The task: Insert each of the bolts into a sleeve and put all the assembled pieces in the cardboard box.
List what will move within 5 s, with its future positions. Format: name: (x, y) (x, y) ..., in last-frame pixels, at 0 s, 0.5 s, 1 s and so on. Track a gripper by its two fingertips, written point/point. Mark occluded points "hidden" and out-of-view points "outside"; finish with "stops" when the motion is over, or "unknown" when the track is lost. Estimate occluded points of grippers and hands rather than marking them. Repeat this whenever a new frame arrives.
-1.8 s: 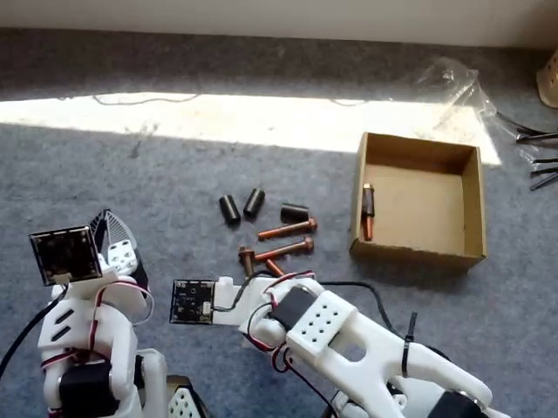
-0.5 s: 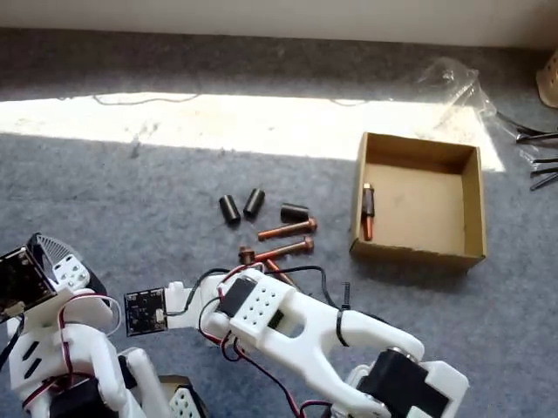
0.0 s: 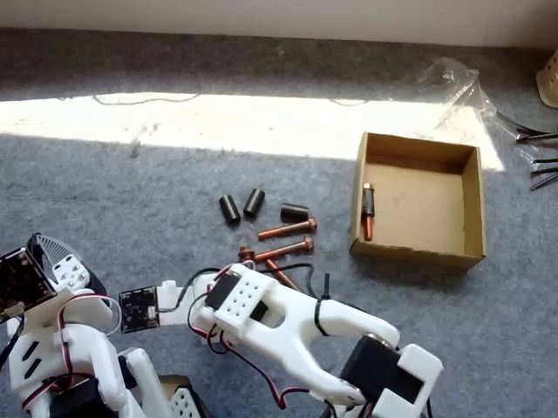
right gripper: (234, 312)/(231, 295) (234, 301)/(233, 285) (259, 269)/(263, 256) (284, 237)/(293, 226) (305, 211)/(319, 203) (311, 210)/(325, 203) (316, 209)/(331, 203) (317, 209)/(337, 202) (315, 209)/(340, 201) (319, 208)/(336, 203) (325, 204)/(341, 199)

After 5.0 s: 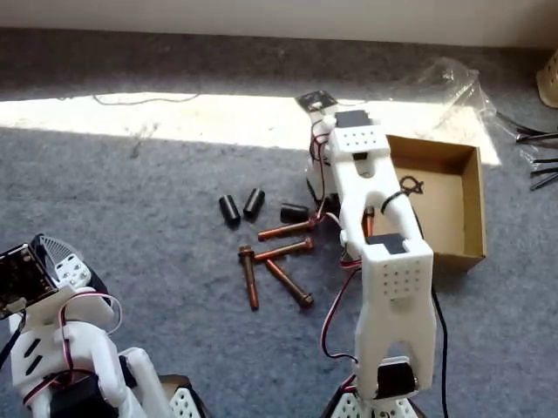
black cylindrical sleeve: (333, 202) hidden hidden (364, 188) (362, 236) (355, 254) stops
left gripper: (38, 236)/(43, 235) (78, 225)/(83, 224) (119, 213)/(124, 212) (122, 212)/(127, 211) (143, 219)/(148, 218) (171, 220)/(176, 220) (192, 226)/(199, 227) (218, 238)/(228, 238) (236, 255)/(258, 255) (240, 265)/(262, 265) (241, 266)/(261, 266)
right gripper: (325, 204)/(341, 199) (344, 177)/(361, 171) (363, 151)/(381, 144) (354, 188)/(374, 180) (353, 236)/(372, 230) (348, 252)/(365, 247) (349, 250)/(367, 246) (346, 250)/(365, 246) stops

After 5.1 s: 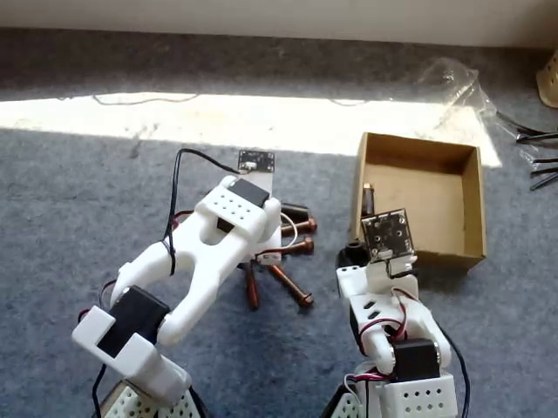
black cylindrical sleeve: (354, 252) (354, 252) (354, 252) (354, 252) (354, 252) (354, 252) (354, 252) (348, 255) (335, 259) (306, 254) (280, 249)
copper-coloured bolt: (249, 276) (248, 276) (247, 276) (247, 276) (247, 276) (247, 277) (238, 274) (234, 272) (222, 273) hidden hidden
left gripper: (242, 266)/(261, 266) (234, 260)/(257, 259) (230, 258)/(256, 256) (230, 264)/(258, 261) (230, 269)/(257, 265) (228, 268)/(253, 265) (228, 266)/(243, 265) (229, 264)/(242, 267) (226, 259)/(237, 267) (199, 233)/(210, 239) (175, 206)/(186, 211)
right gripper: (344, 252)/(364, 247) (344, 252)/(364, 247) (344, 252)/(364, 247) (344, 252)/(364, 247) (344, 252)/(364, 247) (344, 252)/(364, 247) (344, 252)/(364, 247) (339, 255)/(357, 250) (325, 259)/(344, 253) (296, 256)/(314, 247) (270, 252)/(288, 240)

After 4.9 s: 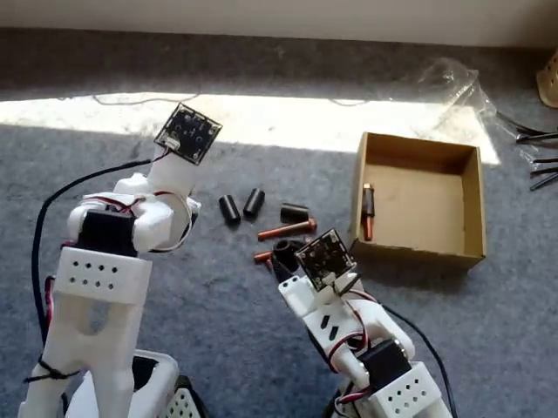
black cylindrical sleeve: (282, 251) (269, 243) (264, 233) (264, 229) (262, 219) stops
copper-coloured bolt: hidden hidden hidden (199, 145) (205, 131) (240, 149) (251, 168) (254, 178) (252, 181) (252, 182) (253, 185)
left gripper: (177, 212)/(187, 217) (169, 183)/(180, 187) (191, 161)/(204, 164) (190, 143)/(207, 146) (196, 130)/(215, 131) (231, 148)/(251, 150) (242, 166)/(262, 169) (244, 174)/(264, 177) (242, 176)/(262, 179) (242, 178)/(261, 180) (244, 181)/(263, 184)
right gripper: (273, 253)/(290, 242) (259, 245)/(277, 233) (253, 234)/(272, 223) (252, 230)/(273, 219) (249, 222)/(271, 209) stops

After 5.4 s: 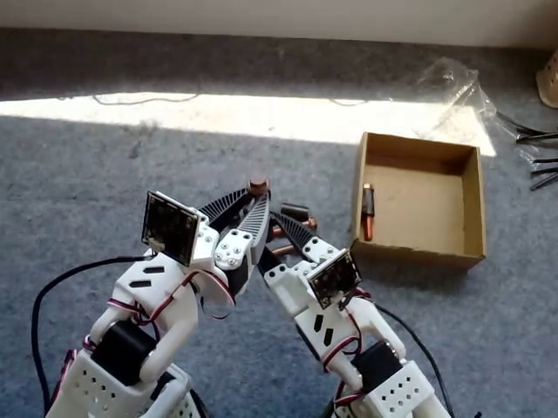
black cylindrical sleeve: (262, 223) (262, 223) (261, 224) (259, 225) (265, 222) (274, 219) (308, 224) (347, 222) (386, 209) (397, 201) hidden
copper-coloured bolt: (259, 193) (261, 199) (259, 213) (258, 219) (265, 218) (274, 216) (307, 220) (346, 218) (386, 205) (397, 199) hidden
left gripper: (249, 190)/(268, 193) (252, 197)/(270, 200) (249, 210)/(267, 215) (244, 212)/(267, 220) (227, 203)/(253, 211) (190, 186)/(205, 188) (141, 184)/(149, 185) (126, 195)/(130, 195) (165, 220)/(170, 220) (161, 248)/(167, 248) (158, 282)/(164, 282)
right gripper: (251, 225)/(271, 212) (251, 225)/(272, 212) (250, 226)/(270, 214) (249, 227)/(269, 215) (254, 224)/(276, 211) (263, 219)/(286, 207) (296, 222)/(319, 213) (335, 220)/(358, 215) (373, 206)/(398, 204) (384, 200)/(407, 200) (398, 201)/(418, 200)

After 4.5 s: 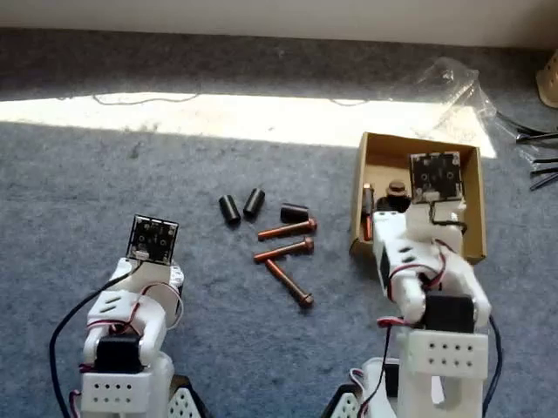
black cylindrical sleeve: (397, 201) hidden hidden hidden (394, 203) (384, 204) hidden hidden hidden hidden (381, 205)
copper-coloured bolt: (397, 199) hidden hidden hidden (395, 212) (384, 212) hidden hidden hidden hidden (381, 212)
left gripper: (161, 248)/(167, 248) (158, 282)/(164, 282) (158, 293)/(163, 294) (158, 294)/(163, 295) (158, 294)/(163, 295) (158, 294)/(163, 295) (158, 294)/(163, 295) (157, 292)/(162, 293) (152, 281)/(157, 282) (138, 279)/(144, 279) (128, 278)/(133, 278)
right gripper: (384, 200)/(407, 200) (398, 201)/(418, 200) (394, 197)/(412, 196) (396, 202)/(413, 201) (386, 205)/(409, 203) (374, 186)/(395, 184) (358, 196)/(376, 192) (343, 217)/(358, 212) (334, 243)/(349, 238) (317, 239)/(331, 233) (288, 227)/(303, 219)

